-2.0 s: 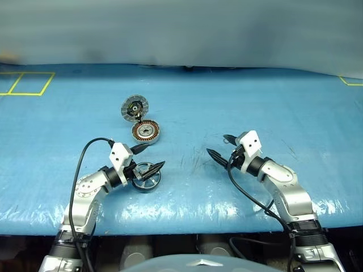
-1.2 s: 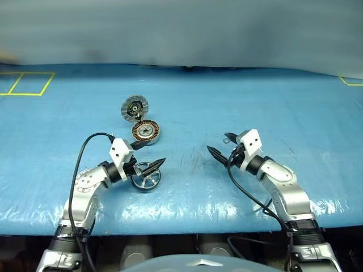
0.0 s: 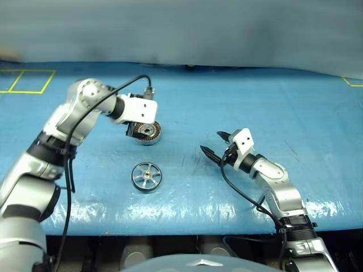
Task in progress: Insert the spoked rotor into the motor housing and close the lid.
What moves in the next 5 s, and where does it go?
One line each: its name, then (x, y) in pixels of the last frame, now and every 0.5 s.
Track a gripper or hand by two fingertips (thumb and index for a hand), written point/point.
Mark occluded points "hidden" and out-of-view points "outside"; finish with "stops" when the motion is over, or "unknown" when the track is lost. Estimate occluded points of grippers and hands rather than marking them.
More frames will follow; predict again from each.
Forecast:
motor housing with copper coils: (147, 132) (145, 133) (145, 133) (145, 133) (140, 138) (162, 144) (181, 151) (198, 155) (200, 157) (197, 155) (197, 155)
round silver motor lid: (136, 108) (134, 108) (134, 108) (134, 108) (135, 113) (162, 117) (184, 123) (201, 128) (198, 127) (196, 127) (195, 127)
left gripper: (151, 124)/(149, 137) (152, 130)/(137, 145) (150, 134)/(132, 150) (151, 134)/(133, 150) (149, 136)/(137, 149) (171, 142)/(158, 154) (189, 147)/(175, 161) (202, 151)/(182, 168) (201, 144)/(177, 171) (197, 140)/(189, 169) (165, 133)/(178, 151)
right gripper: (200, 146)/(217, 133) (208, 144)/(224, 130) (206, 145)/(222, 130) (205, 145)/(221, 130) (206, 144)/(222, 130) (209, 146)/(227, 133) (217, 153)/(236, 141) (218, 153)/(238, 142) (216, 151)/(235, 140) stops

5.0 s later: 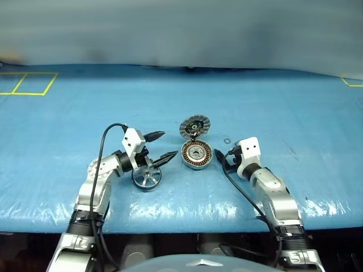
small metal washer: (227, 141) (225, 141) hidden (197, 146) (189, 154) (192, 153) (191, 153) (194, 153) stops
left gripper: (165, 133)/(178, 151) (163, 135)/(177, 153) (163, 139)/(176, 156) (162, 137)/(176, 156) (163, 143)/(176, 162) (164, 144)/(177, 163) (164, 144)/(177, 163) (164, 144)/(177, 163) (163, 146)/(176, 164) stops
right gripper: (214, 149)/(235, 143) (214, 143)/(231, 140) (220, 144)/(225, 141) (197, 146)/(200, 141) (187, 154)/(192, 149) (191, 153)/(195, 148) (189, 153)/(193, 148) (188, 155)/(196, 147) (193, 149)/(195, 147) stops

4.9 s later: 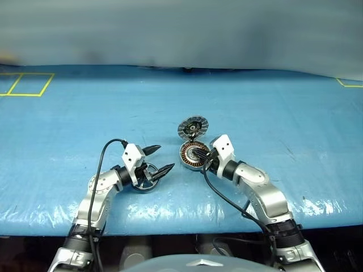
spoked rotor: (145, 177) (144, 177) (144, 177) (145, 177) (145, 177) (146, 177) (144, 177) (142, 180) (141, 180) (159, 159) (248, 155)
left gripper: (161, 146)/(175, 164) (161, 146)/(175, 164) (161, 146)/(175, 164) (161, 146)/(175, 164) (161, 147)/(175, 164) (161, 147)/(175, 164) (159, 148)/(172, 165) (152, 139)/(161, 161) (148, 156)/(148, 175) (149, 162)/(148, 181) (149, 163)/(149, 182)
right gripper: (192, 151)/(195, 148) (191, 151)/(194, 148) (189, 151)/(192, 148) (189, 151)/(192, 148) (194, 152)/(196, 149) (197, 154)/(199, 151) (195, 153)/(197, 151) (194, 154)/(196, 152) (196, 159)/(198, 156) stops
human hand: outside outside outside outside outside (345, 258)/(343, 262) (331, 237)/(336, 235) (289, 164)/(288, 156) (167, 157)/(166, 160) (166, 147)/(170, 151) (259, 154)/(263, 159)

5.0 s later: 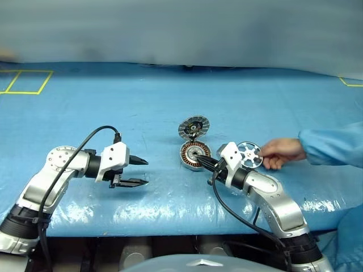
spoked rotor: (248, 155) (243, 157) (238, 159) (234, 160) (227, 154) (221, 148) (203, 149) (199, 149) (199, 149) (197, 151) (196, 152)
left gripper: (149, 163)/(149, 182) (155, 162)/(157, 180) (162, 161)/(166, 177) (167, 160)/(173, 175) stops
right gripper: (195, 157)/(197, 155) (210, 159)/(214, 153) (224, 161)/(231, 152) (238, 164)/(246, 152) (231, 160)/(237, 152) (225, 155)/(228, 151) (207, 156)/(210, 152) (203, 155)/(206, 151) (204, 155)/(206, 150) (199, 154)/(203, 148) (194, 152)/(200, 144)

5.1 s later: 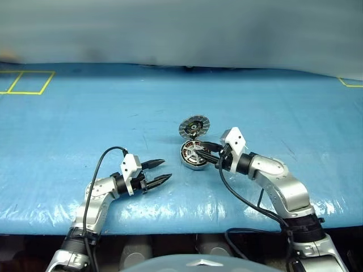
round silver motor lid: (195, 127) (194, 127) (194, 127) (193, 127) (193, 131) (194, 153) (193, 153) (192, 153) (190, 154) (191, 153) (195, 150)
right gripper: (194, 150)/(199, 143) (193, 150)/(195, 147) (192, 152)/(194, 150) (220, 125)/(222, 123) (189, 114)/(191, 112) (192, 146)/(195, 144) (188, 148)/(194, 142) (185, 154)/(196, 143) (183, 157)/(193, 144) (183, 159)/(194, 143) (188, 155)/(198, 139)

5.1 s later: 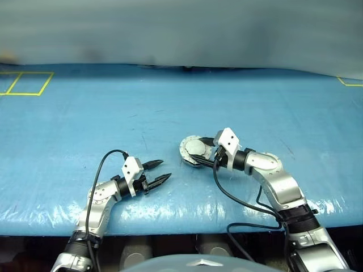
motor housing with copper coils: (196, 152) (196, 151) (195, 150) (194, 149) (195, 149) (196, 150) (198, 150) (200, 149) (199, 148) (197, 145) (196, 144)
round silver motor lid: (196, 150) (197, 148) (195, 148) (194, 146) (195, 147) (196, 147) (198, 147) (200, 147) (199, 145) (196, 143) (195, 142)
left gripper: (164, 161)/(171, 173) (163, 162)/(171, 174) (163, 162)/(171, 175) (164, 160)/(172, 172) (182, 143)/(184, 145) (183, 145)/(184, 147) (184, 146)/(186, 147) stops
right gripper: (189, 155)/(199, 139) (191, 153)/(200, 138) (188, 152)/(198, 137) (187, 151)/(197, 136) (188, 152)/(198, 137) (189, 152)/(199, 138) (188, 151)/(203, 136) (199, 139)/(213, 135) (206, 147)/(209, 147) stops

